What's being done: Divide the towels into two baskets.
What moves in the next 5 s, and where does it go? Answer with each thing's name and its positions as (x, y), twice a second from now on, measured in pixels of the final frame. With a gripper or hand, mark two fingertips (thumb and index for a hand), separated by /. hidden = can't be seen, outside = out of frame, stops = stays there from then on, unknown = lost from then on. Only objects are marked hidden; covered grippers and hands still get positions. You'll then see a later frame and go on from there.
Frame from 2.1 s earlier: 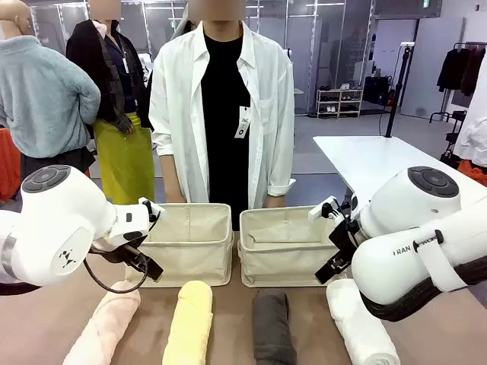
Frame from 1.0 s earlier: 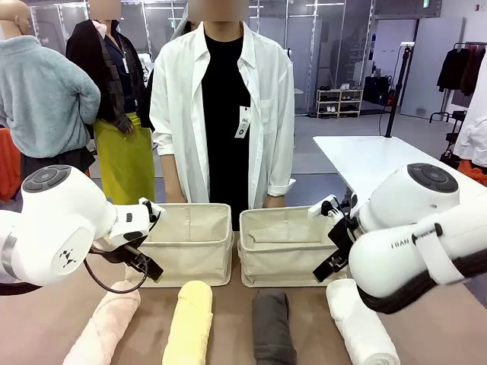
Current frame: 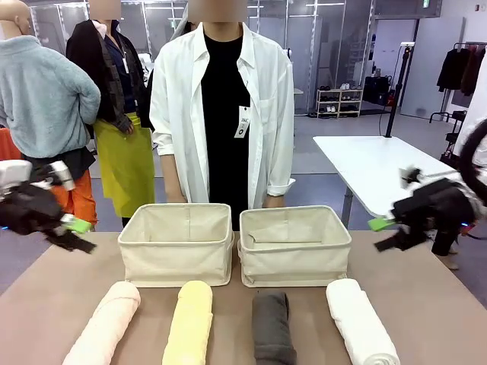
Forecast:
hand on the left: (185, 217)/(179, 228) (185, 217)/(179, 228) (184, 202)/(178, 213) (184, 187)/(176, 198) (184, 184)/(177, 197) (186, 188)/(178, 205) (183, 189)/(175, 205) stops
hand on the right: (266, 220)/(271, 231) (266, 220)/(271, 231) (278, 219)/(283, 231) (290, 219)/(296, 231) (295, 219)/(300, 231) (294, 220)/(299, 231) (274, 220)/(280, 231) (268, 219)/(273, 231) stops
robot's left gripper: (87, 232)/(95, 249) outside outside outside outside outside (51, 256)/(40, 266) (78, 290)/(59, 292) (102, 291)/(78, 296) (123, 291)/(96, 291) (129, 311)/(101, 311)
robot's right gripper: (377, 248)/(373, 227) (482, 276)/(481, 244) outside stops

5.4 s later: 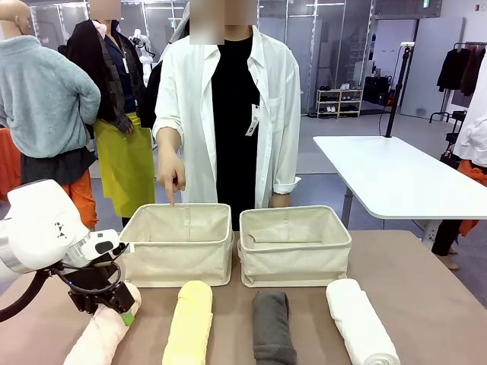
rolled pale pink towel: (103, 328) (101, 328) (69, 306) (64, 283) (83, 273) (124, 230) (164, 208) (178, 227) (182, 233) (186, 239) (189, 244)
hand on the left: (181, 189)/(172, 207) (180, 188)/(170, 206) (179, 188)/(170, 206) (178, 188)/(169, 206) (178, 188)/(168, 206) (178, 188)/(169, 206) (178, 188)/(169, 206) (180, 195)/(172, 211) (183, 203)/(175, 217) (185, 211)/(179, 223) (187, 217)/(181, 228)
robot's left gripper: (128, 325)/(108, 324) (123, 324)/(116, 323) (105, 301)/(98, 296) (100, 292)/(106, 279) (106, 294)/(112, 280) (147, 243)/(155, 232) (180, 219)/(186, 211) (192, 235)/(197, 228) (188, 235)/(196, 222) (184, 237)/(195, 217) (187, 238)/(198, 217)

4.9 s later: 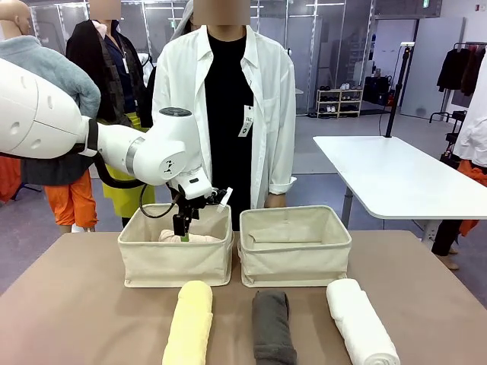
hand on the left: (187, 217)/(181, 228) (187, 217)/(181, 228) (188, 217)/(182, 228) (188, 217)/(182, 228) (189, 217)/(183, 228) (193, 214)/(187, 226) (210, 211)/(204, 224) (221, 211)/(214, 224) (220, 211)/(213, 224) (214, 212)/(208, 224) (205, 213)/(199, 225)
hand on the right: (266, 218)/(272, 230) (266, 218)/(272, 230) (267, 218)/(272, 230) (267, 218)/(272, 230) (267, 218)/(272, 230) (271, 218)/(276, 230) (285, 195)/(287, 202) (296, 193)/(306, 209) (293, 196)/(304, 214) (288, 197)/(299, 214) (284, 197)/(297, 215)
robot's left gripper: (186, 238)/(197, 217) (187, 238)/(198, 217) (182, 229)/(188, 209) (147, 214)/(150, 207) (36, 239)/(57, 248) outside outside stops
robot's right gripper: outside outside outside outside outside outside outside outside outside (436, 282)/(411, 257) (387, 286)/(356, 272)

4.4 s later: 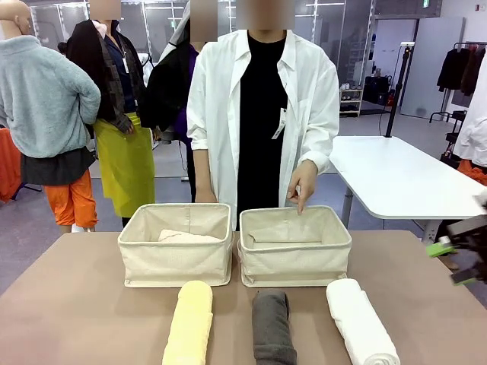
rolled white towel: (361, 325) (362, 325) (363, 326) (364, 326) (364, 326) (365, 326) (378, 315) (402, 293) (393, 285) (392, 279) (346, 214)
hand on the left: (216, 211)/(209, 224) (207, 212)/(201, 225) (198, 213)/(192, 226) (189, 214)/(183, 227) stops
hand on the right: (289, 197)/(299, 214) (285, 197)/(297, 215) (281, 196)/(295, 215) (277, 196)/(293, 215) stops
robot's right gripper: (449, 280)/(427, 254) (397, 283)/(367, 267) (363, 303)/(330, 295) (363, 308)/(328, 307) (358, 309)/(335, 313) (349, 312)/(345, 312) (364, 302)/(352, 306) (370, 270)/(364, 280) (355, 272)/(357, 285) (354, 264)/(356, 277) (319, 210)/(323, 222)

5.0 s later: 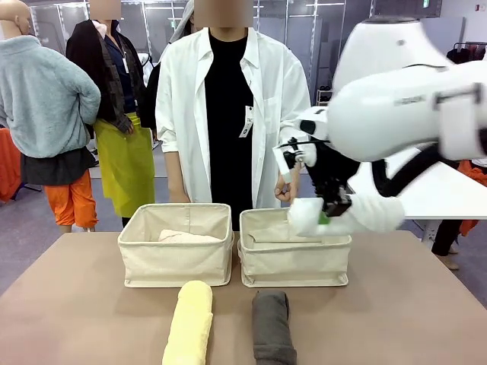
rolled white towel: (346, 214) (301, 210) (297, 224) (288, 233) (286, 236) (283, 240) stops
hand on the left: (189, 214)/(183, 227) (189, 214)/(183, 227) (188, 214)/(182, 227) (188, 214)/(182, 227) (189, 215)/(183, 227) (190, 215)/(184, 227) (191, 215)/(185, 227) (193, 215)/(187, 227) (196, 215)/(190, 227) (199, 215)/(193, 227) (212, 214)/(206, 226)
hand on the right: (277, 194)/(292, 213) (276, 196)/(289, 214) (272, 211)/(279, 224) (270, 217)/(275, 228) (272, 217)/(277, 228) (273, 217)/(279, 229) (274, 217)/(280, 229) (276, 217)/(281, 229) (278, 218)/(283, 230) (280, 219)/(286, 230) (283, 207)/(285, 215)
robot's right gripper: (319, 210)/(323, 222) (279, 205)/(283, 215) (278, 217)/(281, 226) (280, 208)/(286, 228) (280, 206)/(286, 227) (279, 206)/(285, 228) (278, 206)/(283, 227) (300, 198)/(299, 216) (377, 232)/(375, 238) (481, 274)/outside outside

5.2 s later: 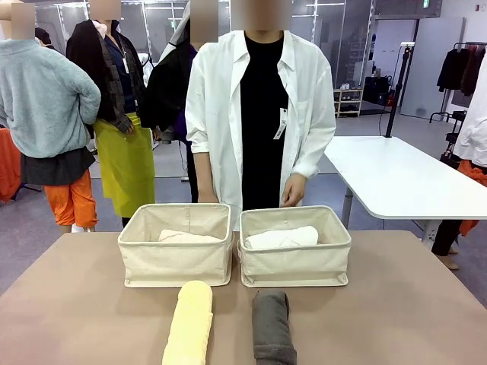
hand on the left: (218, 214)/(212, 226) (221, 212)/(215, 224) (216, 211)/(210, 224) (203, 212)/(197, 225) (185, 214)/(179, 226) (183, 214)/(177, 226) (186, 214)/(180, 227) stops
hand on the right: (284, 202)/(284, 208) (288, 185)/(298, 201) (285, 193)/(296, 213) (283, 194)/(294, 214) (277, 192)/(291, 214) stops
robot's left gripper: outside outside outside (0, 262)/(16, 283) outside/(7, 288) stops
robot's right gripper: outside outside outside outside outside (397, 280)/(376, 265) (338, 314)/(307, 307) (328, 320)/(295, 314) (328, 316)/(294, 309) (307, 317)/(269, 306) (293, 329)/(254, 317)

